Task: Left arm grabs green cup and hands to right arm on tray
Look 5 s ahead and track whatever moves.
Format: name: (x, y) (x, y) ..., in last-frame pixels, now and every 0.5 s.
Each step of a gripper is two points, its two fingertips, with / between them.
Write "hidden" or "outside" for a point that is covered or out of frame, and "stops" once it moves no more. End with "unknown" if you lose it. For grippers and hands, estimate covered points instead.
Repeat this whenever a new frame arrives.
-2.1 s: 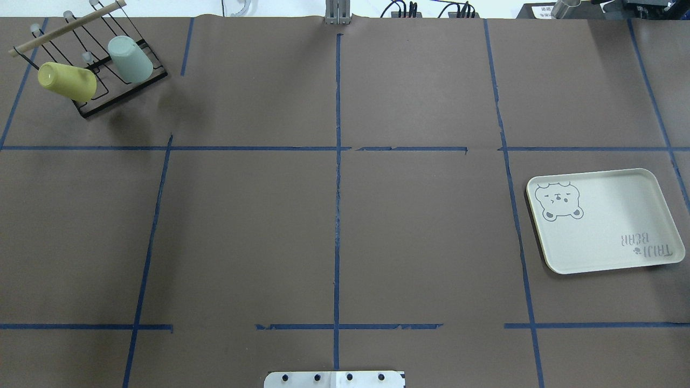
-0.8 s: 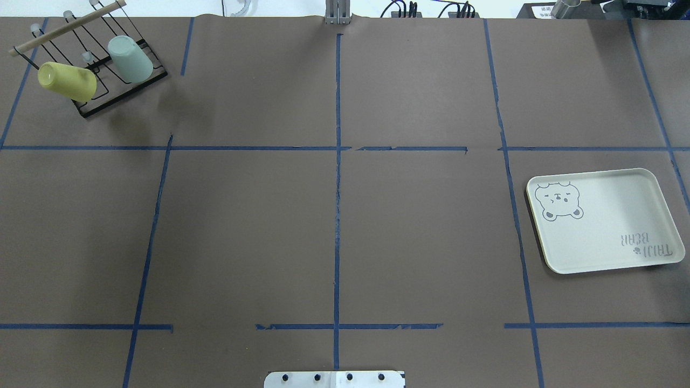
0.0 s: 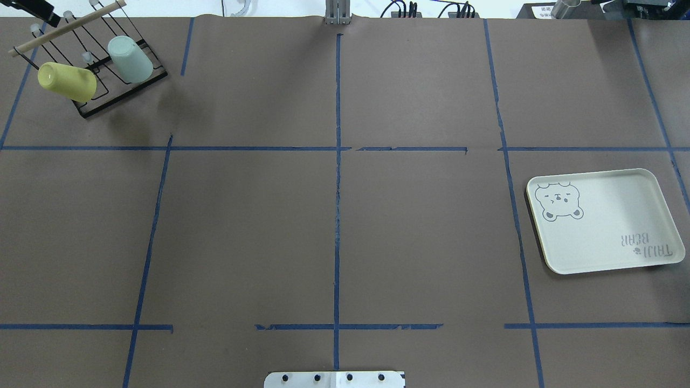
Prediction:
pale green cup: (130, 59) (130, 59) (130, 59) (130, 59) (129, 57) (125, 44) (100, 18) (135, 39) (180, 69) (231, 108) (289, 159)
robot's left gripper: (9, 1)/(52, 21) (77, 12)/(117, 32) (97, 35)/(135, 53) (104, 44)/(141, 61) (111, 50)/(139, 62) (108, 34)/(134, 45) outside/(106, 10) (124, 35)/(153, 34) (166, 63)/(192, 53) (215, 109)/(238, 94) (279, 170)/(299, 148)
robot's right gripper: outside outside outside outside outside outside outside outside outside (619, 127)/(648, 137) (556, 150)/(575, 165)

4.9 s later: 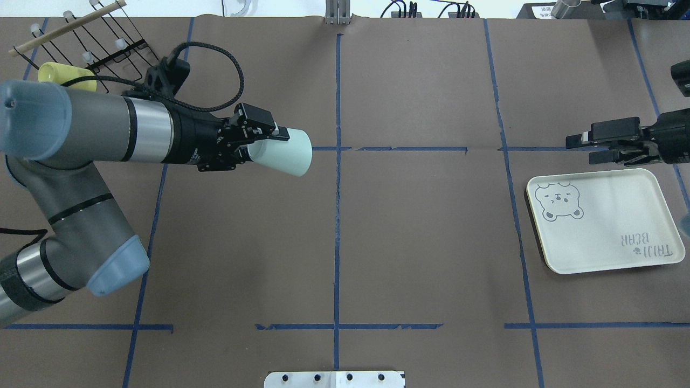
pale green cup: (280, 151) (320, 187) (352, 213) (359, 212) (359, 211) (358, 210) (358, 210) (360, 213) stops
robot's left gripper: (264, 156)/(286, 136) (320, 208)/(336, 183) (341, 223)/(351, 195) (351, 223)/(358, 195) (352, 221)/(357, 193) (351, 221)/(357, 193) (351, 221)/(356, 193) (353, 224)/(358, 196) stops
robot's right gripper: (564, 145)/(586, 159) (531, 160)/(539, 179) (485, 168)/(476, 192) (472, 174)/(456, 201) (442, 191)/(428, 218) (406, 195)/(397, 223) (388, 188)/(383, 217) (382, 178)/(377, 209) (375, 179)/(373, 205) (370, 185)/(369, 203) (365, 196)/(365, 204)

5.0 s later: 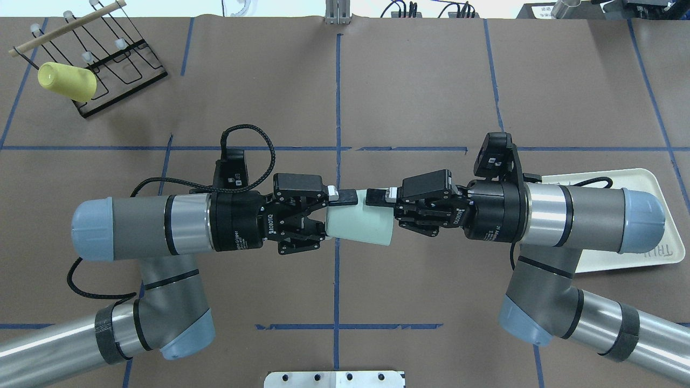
pale green cup: (360, 217) (360, 216) (359, 216) (362, 217) (365, 211) (407, 170) (450, 165) (581, 161) (637, 187) (643, 195) (614, 201)
robot's left gripper: (353, 227)/(359, 199) (353, 228)/(359, 199) (345, 230)/(353, 190) (330, 189)/(337, 147) (281, 125)/(295, 87) (192, 100)/(220, 74) (88, 101)/(123, 93) outside outside outside outside
robot's right gripper: (365, 196)/(365, 205) (365, 202)/(365, 204) (364, 203)/(364, 204) (367, 204)/(367, 205) (367, 193)/(367, 194) (393, 159)/(394, 161) (450, 155)/(452, 156) (548, 159)/(549, 159) (613, 186)/(614, 186) (615, 199)/(617, 199) (593, 205)/(596, 205)

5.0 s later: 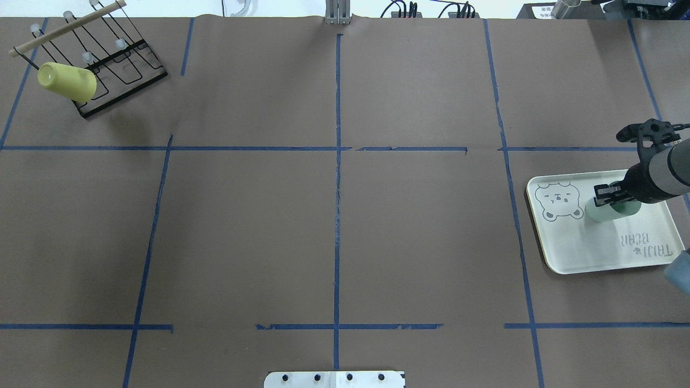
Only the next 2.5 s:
robot's right gripper: (592, 205)/(596, 205) (592, 200)/(623, 197) (682, 180)/outside outside outside outside

